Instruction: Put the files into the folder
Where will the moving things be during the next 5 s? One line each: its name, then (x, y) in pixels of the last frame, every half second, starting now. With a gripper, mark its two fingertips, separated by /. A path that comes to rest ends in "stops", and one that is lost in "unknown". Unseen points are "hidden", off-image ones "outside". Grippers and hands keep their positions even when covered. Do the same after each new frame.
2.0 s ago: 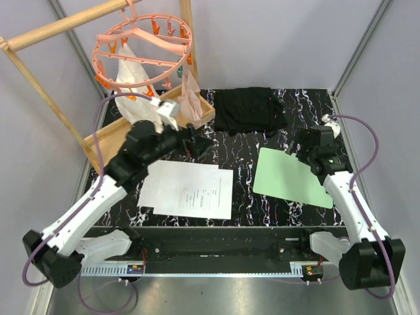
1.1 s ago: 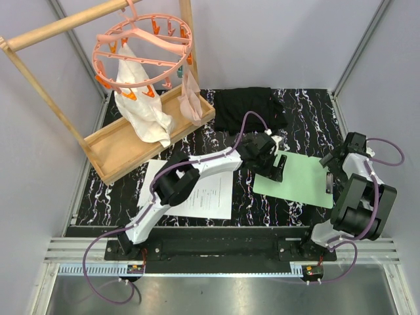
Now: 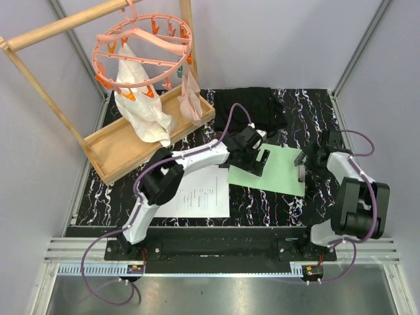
printed white paper sheet: (192, 192) (192, 192) (192, 192) (188, 192) (186, 192) (186, 191) (184, 191) (183, 193) (184, 195) stops
robot's left gripper: (242, 166)/(261, 174) (211, 166)/(231, 170) (191, 190)/(211, 189) (186, 195)/(206, 192) (186, 195)/(205, 192) (185, 196)/(204, 192) (184, 196)/(203, 193) (183, 197)/(203, 195) (180, 198)/(200, 198) (162, 183)/(182, 175) (157, 193)/(177, 183)
robot's right gripper: (296, 165)/(313, 178) (249, 186)/(267, 194) (219, 199)/(233, 203) (211, 202)/(224, 206) (211, 196)/(228, 200) (207, 192)/(223, 193) (204, 196)/(217, 199) (203, 196)/(214, 202) (209, 191)/(224, 195) (209, 188)/(227, 190) (205, 192)/(225, 192)

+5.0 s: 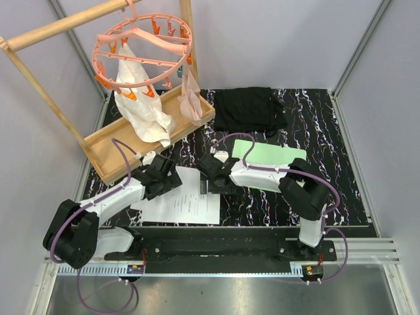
printed white paper sheet: (182, 196) (179, 195) (177, 196) (180, 196) (184, 192) (241, 165) (250, 168) (258, 168) (258, 169) (258, 168) (257, 160)
robot's left gripper: (157, 192)/(177, 183) (157, 195)/(176, 185) (157, 195)/(176, 184) (157, 195)/(176, 184) (162, 178)/(183, 172) (208, 161)/(230, 162) (236, 146)/(257, 148) (245, 151)/(263, 154) (250, 158)/(264, 160) (249, 159)/(264, 161) (246, 160)/(263, 163)
robot's right gripper: (206, 192)/(225, 192) (192, 190)/(212, 190) (183, 186)/(201, 187) (190, 191)/(206, 196) (209, 183)/(209, 183) (268, 162)/(268, 162) (277, 165)/(277, 165) (275, 164)/(292, 169) (302, 161)/(314, 168) (300, 166)/(310, 171) (300, 170)/(300, 171)

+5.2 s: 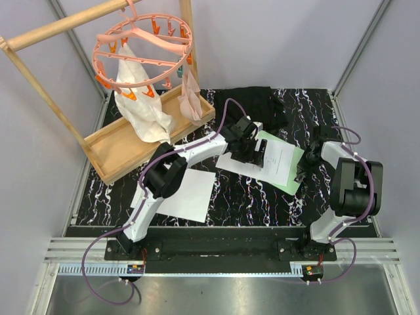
green clipboard folder: (264, 159) (259, 163) (250, 167) (247, 167) (247, 167) (247, 166) (249, 166) (254, 166) (252, 167) stops
printed white paper sheet: (257, 156) (252, 161) (245, 165) (242, 165) (242, 165) (242, 165) (239, 164) (230, 163) (228, 163) (231, 165) (239, 167)
robot's left gripper: (246, 162)/(262, 166) (248, 165)/(265, 170) (251, 164)/(267, 169) (250, 171)/(263, 175) (251, 172)/(259, 175) (251, 172)/(259, 174) (248, 172)/(259, 175) (227, 159)/(245, 162) (227, 154)/(244, 158) (232, 165)/(247, 168) (247, 168)/(261, 169)
robot's right gripper: (298, 173)/(298, 173) (290, 176)/(290, 176) (284, 184)/(284, 184) (278, 185)/(278, 185) (278, 182)/(281, 184) (279, 181)/(281, 182) (279, 180)/(279, 180) (281, 175)/(281, 175) (278, 177)/(278, 177) (275, 173)/(275, 173) (272, 173)/(272, 173)

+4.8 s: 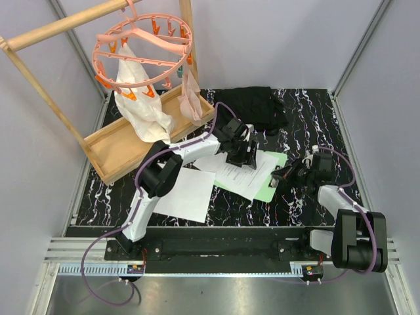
green clipboard folder: (249, 169) (249, 169) (250, 170) (251, 172) (253, 174) (253, 175) (254, 175) (258, 174) stops
printed white paper sheet: (237, 166) (243, 167) (244, 168) (246, 170) (248, 171) (248, 172) (250, 172) (256, 171) (261, 172) stops
robot's left gripper: (241, 166)/(256, 168) (247, 167)/(262, 168) (248, 168)/(262, 166) (252, 170)/(266, 167) (253, 173)/(271, 172) (249, 163)/(269, 167) (191, 175)/(213, 177) (183, 181)/(205, 180) (168, 189)/(188, 180) (169, 193)/(186, 181) (168, 194)/(185, 182)
robot's right gripper: (272, 174)/(272, 174) (272, 172)/(272, 172) (272, 173)/(272, 173) (275, 176)/(275, 176) (276, 171)/(282, 179) (279, 170)/(290, 179) (247, 182)/(252, 184) (269, 183)/(277, 187) (209, 182)/(223, 186) (197, 189)/(212, 192) (191, 191)/(208, 194)

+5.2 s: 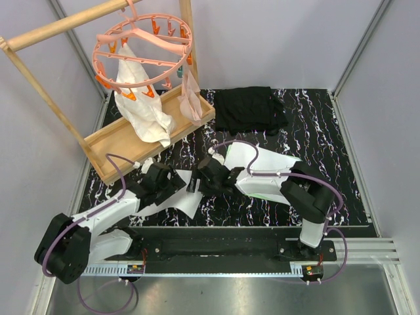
blank white paper sheet: (170, 192) (171, 193) (174, 193) (194, 185) (239, 173) (247, 175) (253, 175) stops
robot's left gripper: (167, 196)/(184, 183) (167, 197)/(184, 184) (166, 198)/(183, 186) (166, 178)/(185, 171) (181, 178)/(201, 175) (182, 177)/(202, 174) (182, 177)/(202, 174) (182, 177)/(202, 174) (184, 177)/(204, 174) (185, 177)/(205, 174) (196, 181)/(215, 180)
robot's right gripper: (188, 190)/(205, 193) (186, 186)/(200, 190) (191, 183)/(197, 185) (224, 168)/(224, 168) (267, 169)/(267, 169) (277, 171)/(277, 171) (284, 171)/(284, 171) (287, 171)/(287, 171) (287, 170)/(287, 170) (286, 170)/(286, 170) (286, 161)/(305, 171)

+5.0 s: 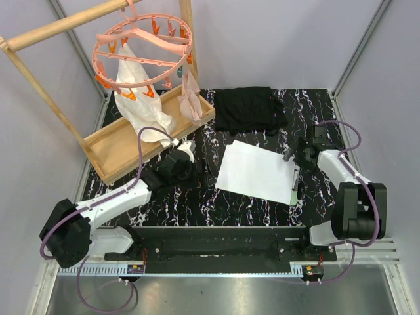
green clipboard folder: (261, 174) (259, 174) (237, 174) (237, 174) (236, 174) (234, 174) (230, 173) stops
printed white paper sheet: (261, 172) (259, 172) (238, 172) (238, 172) (238, 172) (235, 172) (232, 171) stops
blank white paper sheet: (256, 173) (255, 173) (234, 173) (234, 173) (233, 173) (230, 173) (226, 172) stops
robot's left gripper: (196, 181)/(215, 180) (203, 179)/(222, 179) (211, 173)/(230, 173) (231, 166)/(250, 166) (232, 166)/(251, 166) (230, 169)/(249, 169) (229, 169)/(248, 169) (229, 167)/(248, 167) (228, 165)/(247, 165) (226, 170)/(245, 169) (226, 171)/(245, 170)
robot's right gripper: (286, 161)/(305, 171) (281, 162)/(298, 172) (264, 167)/(282, 176) (263, 167)/(277, 176) (261, 171)/(271, 177) (256, 172)/(266, 178) (253, 173)/(263, 178) (250, 168)/(260, 173) (253, 171)/(262, 176) (256, 173)/(261, 176) (256, 174)/(262, 177)

